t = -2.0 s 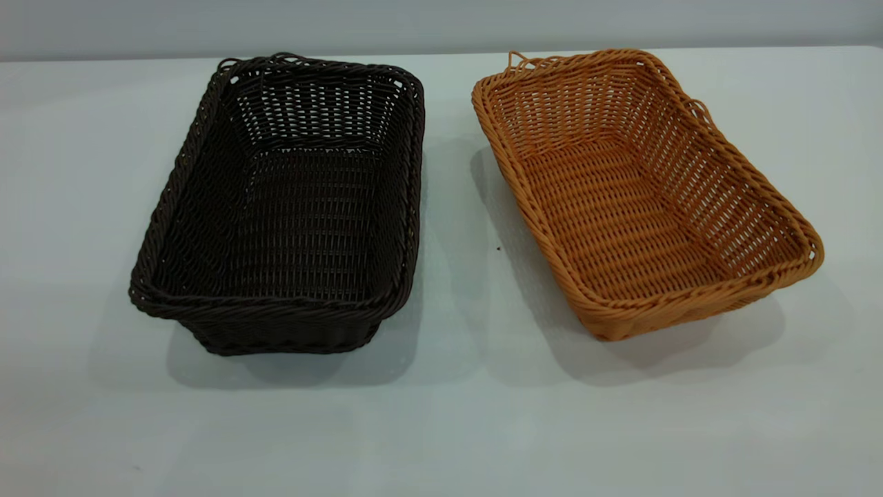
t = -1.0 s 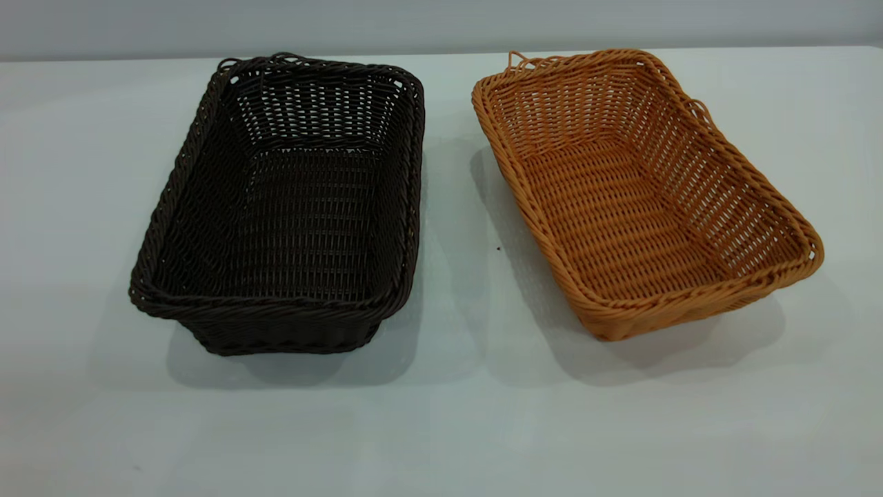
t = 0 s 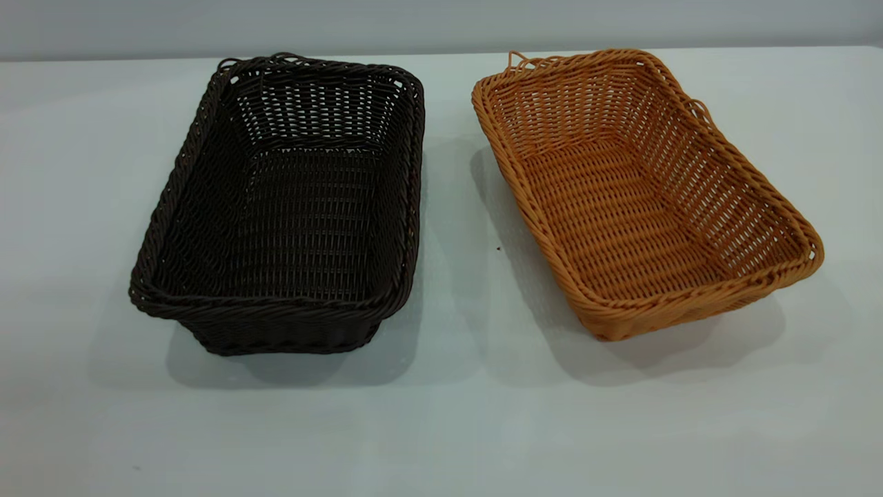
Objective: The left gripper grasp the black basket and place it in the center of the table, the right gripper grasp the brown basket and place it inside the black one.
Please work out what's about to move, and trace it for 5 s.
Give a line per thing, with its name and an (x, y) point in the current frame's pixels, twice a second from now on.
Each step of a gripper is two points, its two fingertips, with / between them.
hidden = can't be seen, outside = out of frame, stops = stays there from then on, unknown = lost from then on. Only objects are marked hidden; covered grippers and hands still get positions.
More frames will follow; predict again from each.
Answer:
robot's left gripper: outside outside outside outside outside/(15, 23) outside/(22, 32) (28, 107)/(80, 89) (112, 130)/(162, 117) (195, 152)/(241, 144) (132, 151)/(182, 150) (127, 166)/(181, 169)
robot's right gripper: outside outside outside (723, 151)/(781, 221) (637, 256)/(669, 328) (653, 293)/(683, 355) (651, 302)/(684, 357) (638, 278)/(667, 329) stops

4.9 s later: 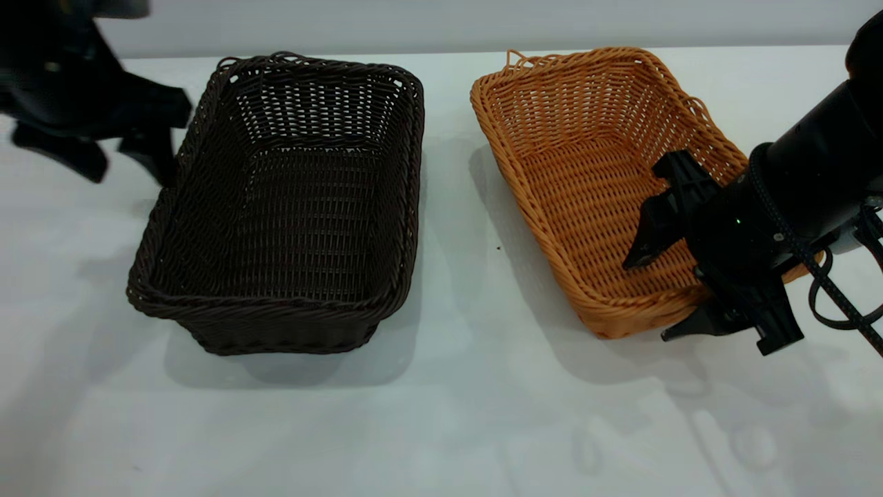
black wicker basket: (286, 207) (286, 207) (286, 207) (273, 210) (312, 215) (352, 219) (378, 216) (389, 213) stops
brown wicker basket: (637, 192) (637, 192) (626, 179) (628, 34) (628, 20) (628, 5) (646, 0) (675, 3) (477, 70) (376, 140) (387, 170)
robot's left gripper: (111, 172)/(165, 176) (168, 168)/(218, 171) (208, 214)/(220, 215) (222, 174)/(228, 178) (354, 164)/(354, 172) (400, 151)/(399, 159) (414, 128)/(417, 168) outside/(351, 38) outside outside outside
robot's right gripper: (633, 278)/(663, 329) (632, 278)/(662, 329) (642, 294)/(654, 313) (669, 135)/(673, 142) (687, 54)/(691, 61) (688, 56)/(692, 62) (710, 32)/(714, 39) outside (639, 63)/(645, 69) (543, 185)/(550, 189) (532, 184)/(568, 199)

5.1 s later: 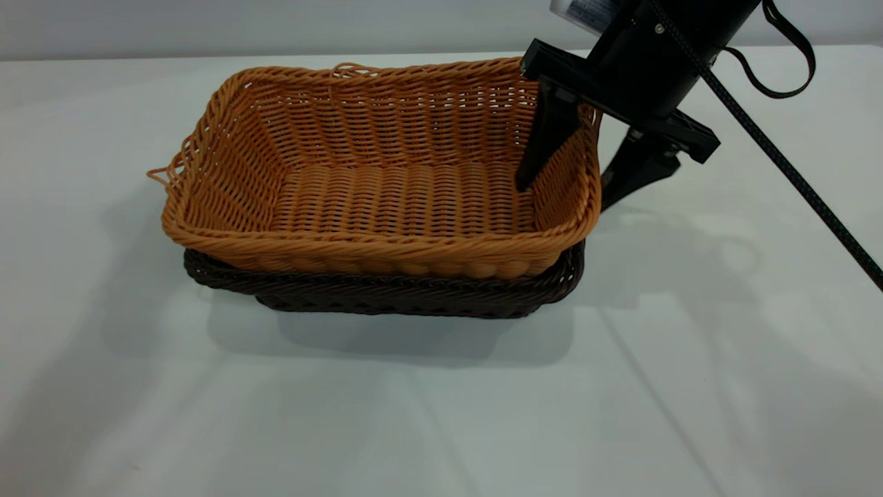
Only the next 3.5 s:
robot's right gripper: (526, 182)/(573, 203) (594, 122)/(656, 134) outside outside outside outside outside outside

